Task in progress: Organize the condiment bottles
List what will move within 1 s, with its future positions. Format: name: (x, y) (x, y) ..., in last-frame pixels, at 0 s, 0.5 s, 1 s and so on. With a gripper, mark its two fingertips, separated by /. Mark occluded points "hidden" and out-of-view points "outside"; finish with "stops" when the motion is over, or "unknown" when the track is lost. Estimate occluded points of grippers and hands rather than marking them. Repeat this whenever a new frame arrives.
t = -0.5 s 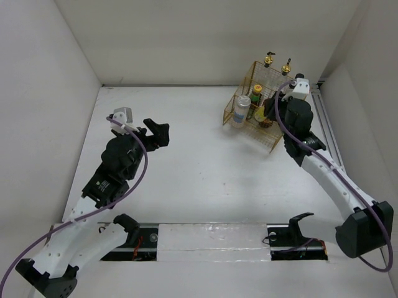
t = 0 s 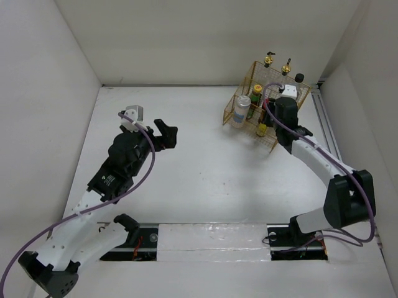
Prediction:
robot's right gripper: (265, 113)/(272, 114) (259, 112)/(273, 114) (249, 100)/(271, 103)

